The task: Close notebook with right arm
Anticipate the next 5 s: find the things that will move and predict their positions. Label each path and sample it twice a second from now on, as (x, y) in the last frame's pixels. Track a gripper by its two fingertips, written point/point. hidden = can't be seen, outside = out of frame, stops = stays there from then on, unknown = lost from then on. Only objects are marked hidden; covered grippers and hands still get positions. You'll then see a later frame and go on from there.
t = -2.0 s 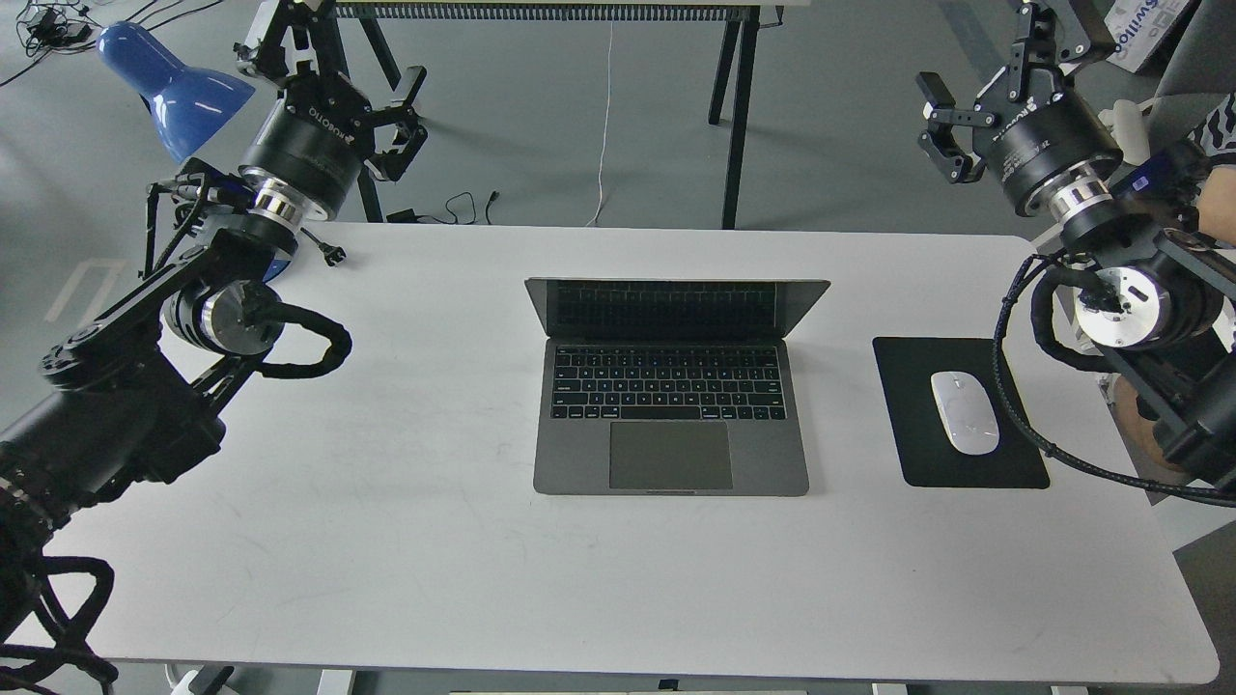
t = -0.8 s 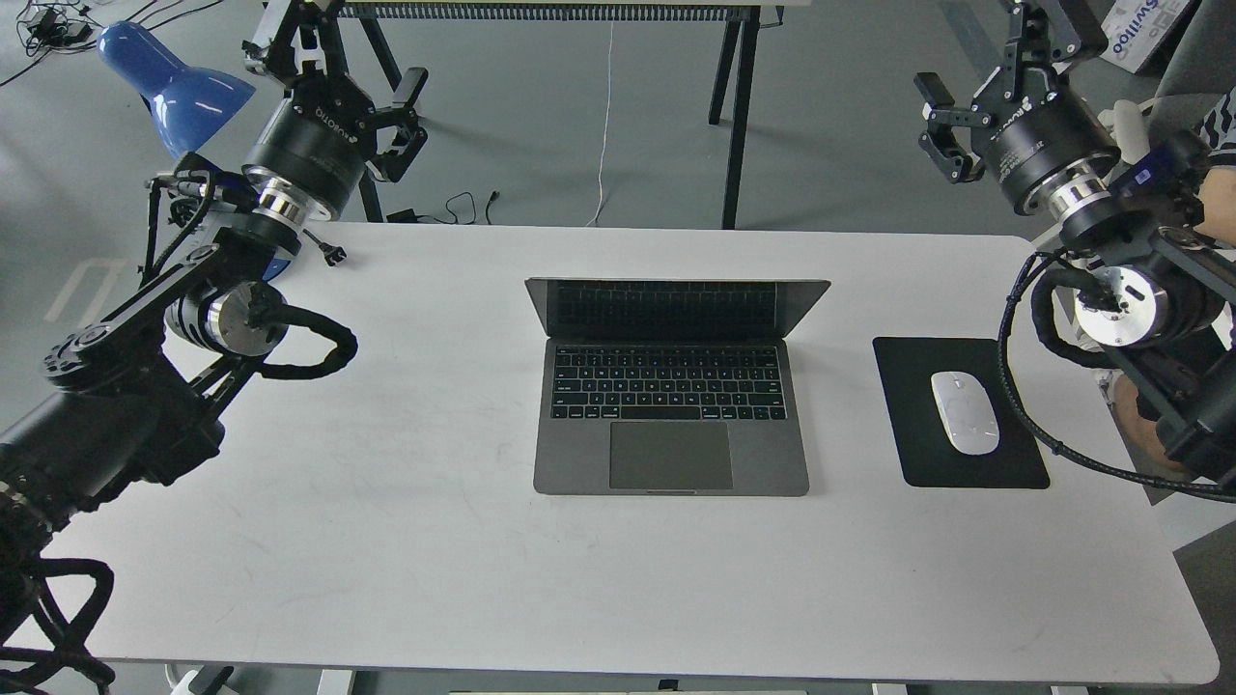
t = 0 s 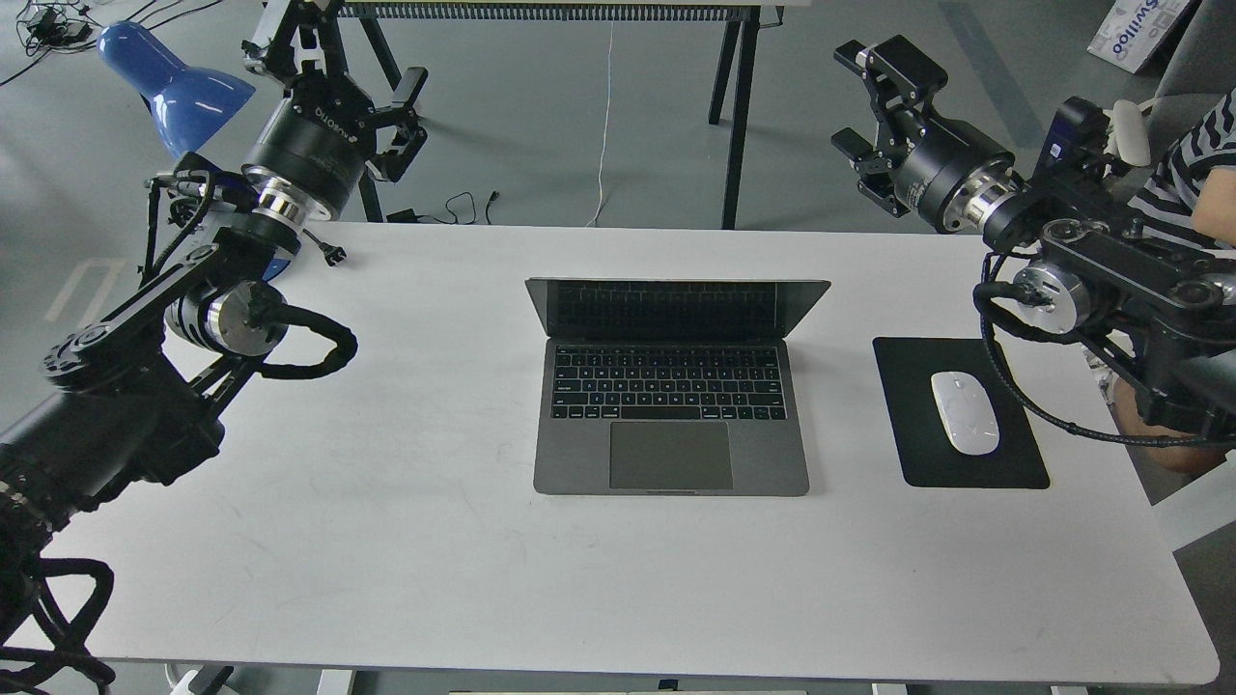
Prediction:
gray laptop: (672, 388) (672, 388) (672, 388) (672, 395) (672, 404) stops
robot's right gripper: (846, 48)/(839, 128) (771, 113)/(789, 180) (729, 147)/(754, 208) (705, 177)/(733, 235) (697, 209)/(726, 266) (713, 230)/(743, 286) (713, 276)/(748, 326) (697, 319)/(736, 367) (701, 357)/(741, 402) (705, 392)/(748, 434) (709, 424)/(754, 462)

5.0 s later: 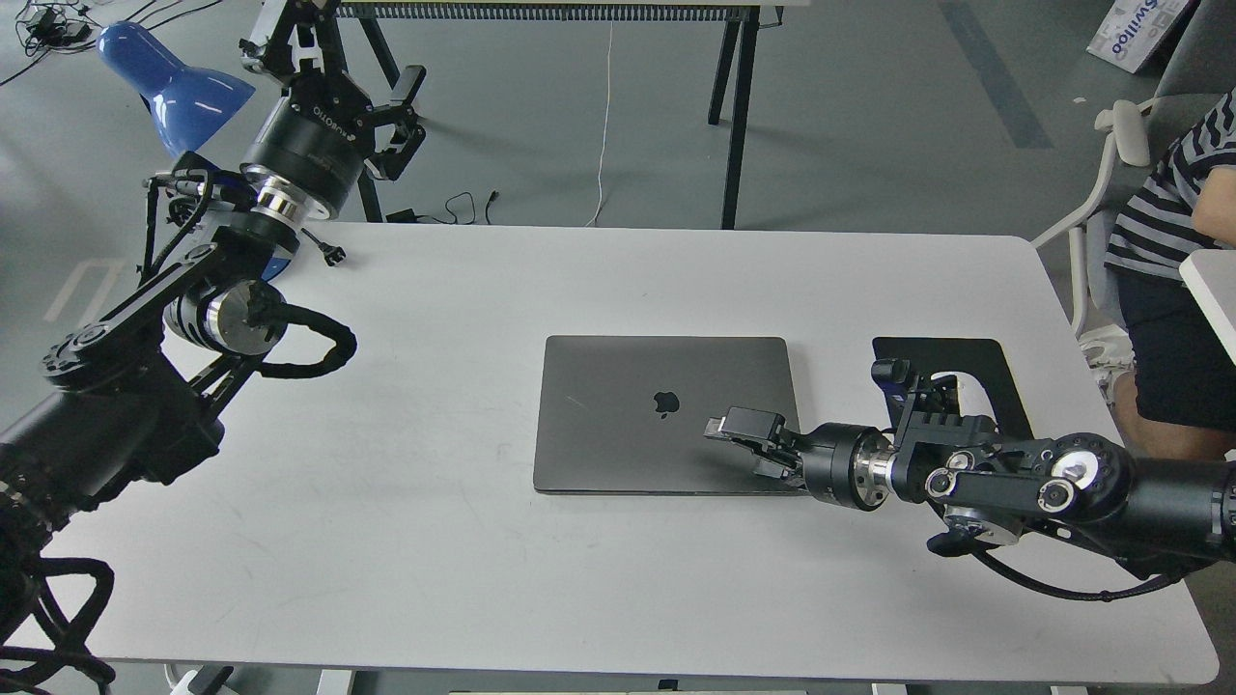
robot's right gripper: (709, 426)/(755, 463) (700, 393)/(743, 433) (710, 247)/(741, 300) (760, 62)/(759, 146) outside/(845, 68) outside/(868, 85) outside/(868, 82) (926, 4)/(856, 85) (868, 36)/(823, 119) (865, 28)/(821, 112) (872, 24)/(827, 109)

